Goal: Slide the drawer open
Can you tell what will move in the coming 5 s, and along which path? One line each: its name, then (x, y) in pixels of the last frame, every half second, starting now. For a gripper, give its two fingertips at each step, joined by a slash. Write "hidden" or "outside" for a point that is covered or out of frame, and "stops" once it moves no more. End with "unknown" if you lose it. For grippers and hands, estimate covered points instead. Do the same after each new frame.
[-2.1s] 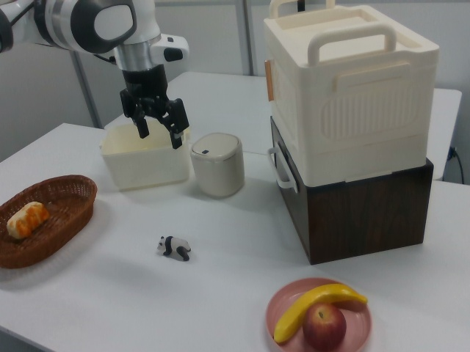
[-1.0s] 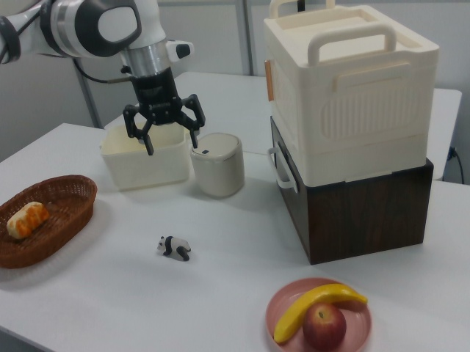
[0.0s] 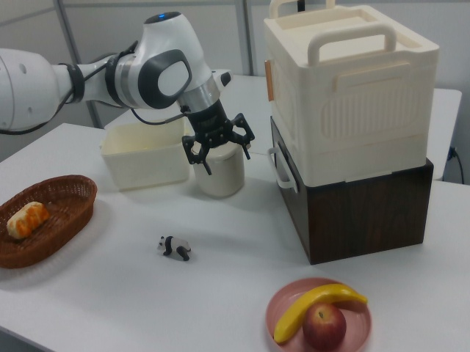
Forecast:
gripper: (248, 158)/(213, 173) (253, 163)/(218, 174) (270, 163)/(235, 174) (280, 163)/(245, 175) (283, 163)/(249, 175) (283, 165)/(249, 178) (283, 166)/(249, 180) (283, 166)/(250, 180) (284, 169)/(257, 181) stops

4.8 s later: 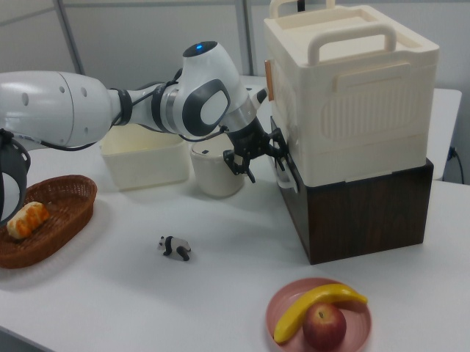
wooden drawer with white handle: (339, 163) (339, 163) (339, 163) (339, 163) (339, 163) (337, 163) (336, 163) (333, 164) (330, 165) (328, 166) (317, 168)
gripper: (284, 169)/(257, 181) (283, 169)/(257, 180) (283, 169)/(257, 179) (283, 168)/(257, 178) (283, 167)/(257, 177) (282, 166)/(257, 176) (277, 168)/(262, 174) (275, 169)/(265, 173) (272, 170)/(268, 172) (271, 170)/(266, 172) (260, 174)/(255, 175)

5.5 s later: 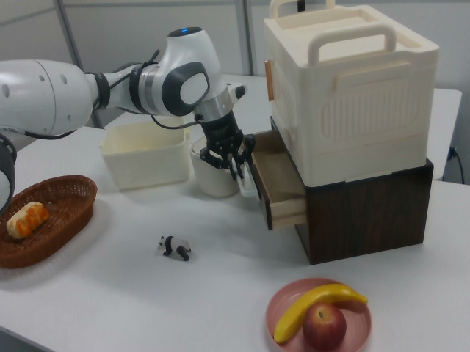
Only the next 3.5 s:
wooden drawer with white handle: (303, 172) (297, 173) (292, 175) (287, 176) stops
gripper: (242, 178)/(238, 179) (231, 182)/(226, 183) (226, 184)/(222, 186) (230, 188)/(205, 194) (226, 184)/(203, 189) (216, 147)/(193, 154) (179, 138)/(146, 140) (177, 137)/(150, 134)

